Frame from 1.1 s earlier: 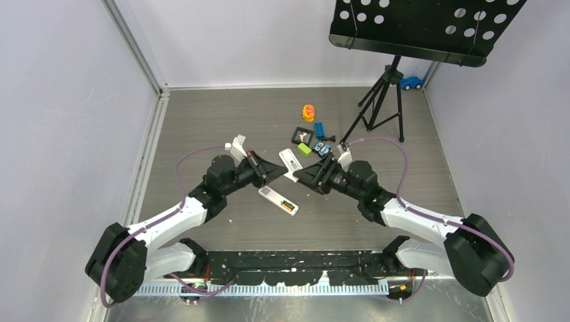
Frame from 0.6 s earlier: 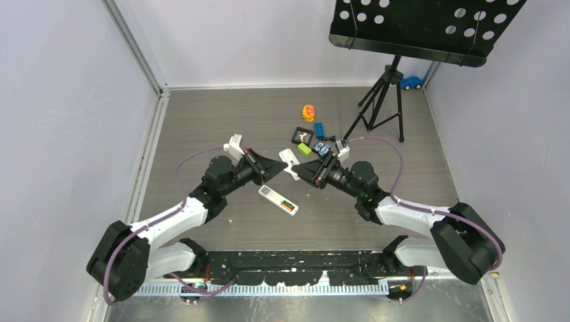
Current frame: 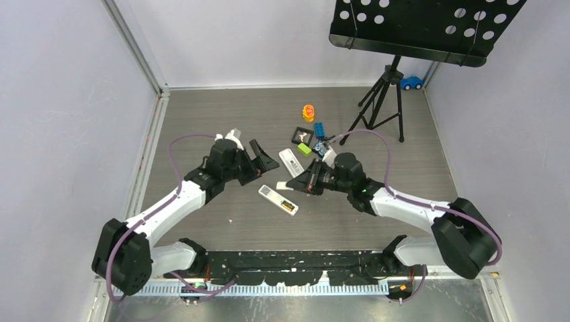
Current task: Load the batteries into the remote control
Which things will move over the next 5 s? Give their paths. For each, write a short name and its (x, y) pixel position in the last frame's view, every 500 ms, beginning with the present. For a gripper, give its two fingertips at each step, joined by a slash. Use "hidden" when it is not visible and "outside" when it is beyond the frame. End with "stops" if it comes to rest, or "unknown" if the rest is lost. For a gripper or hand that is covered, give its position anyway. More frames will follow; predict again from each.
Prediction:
small white battery cover: (284, 186) (286, 199) (290, 205) (292, 205) (290, 197) (290, 198) stops
robot's left gripper: (261, 174)/(277, 164) (243, 192)/(264, 183) (243, 201)/(263, 192) (246, 201)/(265, 192) (250, 203)/(261, 198) (254, 203)/(262, 199) stops
robot's right gripper: (287, 185)/(288, 185) (287, 217)/(287, 217) (291, 211)/(291, 211) (293, 206)/(293, 206) (293, 194)/(293, 194) (292, 197)/(292, 198) (291, 196)/(291, 197) (292, 197)/(294, 198) (292, 197)/(299, 199) (295, 198)/(307, 201) (296, 199)/(301, 200)

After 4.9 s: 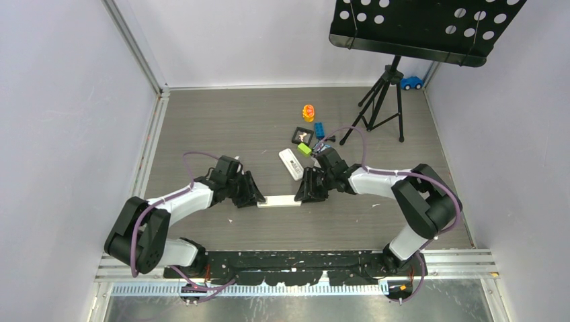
robot's left gripper: (257, 202)/(264, 199) (257, 203)/(264, 199) (257, 203)/(264, 199) (258, 203)/(264, 200) (258, 203)/(264, 200) (258, 203)/(264, 200) (258, 203)/(264, 200) (259, 203)/(264, 200) (259, 203)/(264, 200) (257, 202)/(266, 197) (232, 172)/(256, 165)
robot's right gripper: (296, 199)/(303, 201) (297, 199)/(301, 200) (295, 200)/(302, 201) (294, 200)/(301, 201) (293, 200)/(302, 201) (292, 197)/(303, 198) (294, 196)/(305, 197) (296, 198)/(301, 199) (293, 199)/(299, 199) (289, 198)/(301, 199) (323, 172)/(342, 173)

